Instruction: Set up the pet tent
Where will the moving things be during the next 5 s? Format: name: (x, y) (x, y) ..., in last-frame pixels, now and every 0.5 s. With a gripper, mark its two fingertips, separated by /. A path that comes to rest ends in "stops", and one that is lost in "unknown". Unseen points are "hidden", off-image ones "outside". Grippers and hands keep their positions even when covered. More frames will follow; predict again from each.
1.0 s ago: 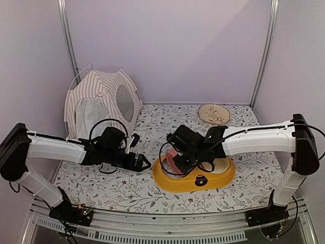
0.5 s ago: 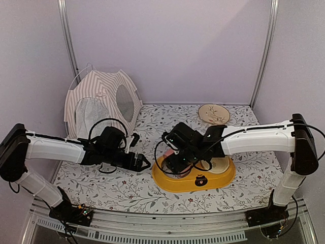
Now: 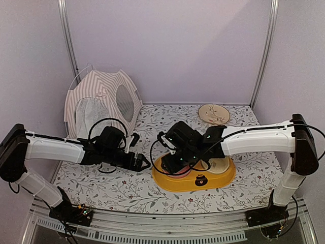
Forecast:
pink bowl: (177, 165) (177, 165) (177, 165) (177, 165) (174, 161) (167, 149) (159, 139) (153, 134) (151, 130) (150, 124) (150, 123)
yellow double-bowl holder: (194, 171) (194, 171) (194, 171) (194, 171) (191, 166) (183, 154) (175, 144) (168, 138) (167, 134) (167, 130) (167, 129)
cream bowl: (215, 162) (215, 162) (215, 162) (215, 162) (212, 157) (203, 144) hidden (186, 128) (184, 126) (182, 123) (182, 123)
robot's left gripper: (135, 162)/(150, 165) (136, 163)/(150, 165) (136, 163)/(151, 166) (137, 165)/(151, 167) (136, 164)/(151, 167) (135, 164)/(150, 167) (134, 161)/(149, 164) (133, 158)/(148, 161) (129, 153)/(145, 155) (127, 150)/(143, 153) (121, 147)/(137, 148)
robot's right gripper: (162, 167)/(172, 161) (162, 165)/(173, 159) (173, 166)/(192, 160) (185, 189)/(205, 182) (186, 189)/(207, 187) (177, 169)/(197, 168) (169, 154)/(188, 155) (157, 150)/(174, 151) (141, 150)/(154, 152) (141, 136)/(151, 139) (156, 133)/(168, 135)

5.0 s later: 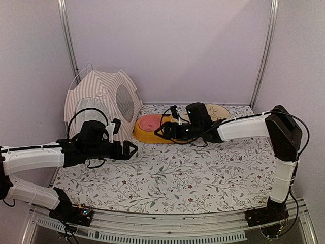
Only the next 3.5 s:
robot's left gripper: (121, 147)/(137, 148) (102, 136)/(120, 134) (82, 135)/(101, 132) (76, 133)/(95, 131) (66, 135)/(85, 132) (67, 129)/(86, 126) (71, 131)/(90, 131) (71, 131)/(90, 131)
robot's right gripper: (156, 133)/(168, 135) (198, 128)/(214, 130) (247, 132)/(264, 135) (253, 131)/(269, 134) (249, 124)/(266, 126) stops

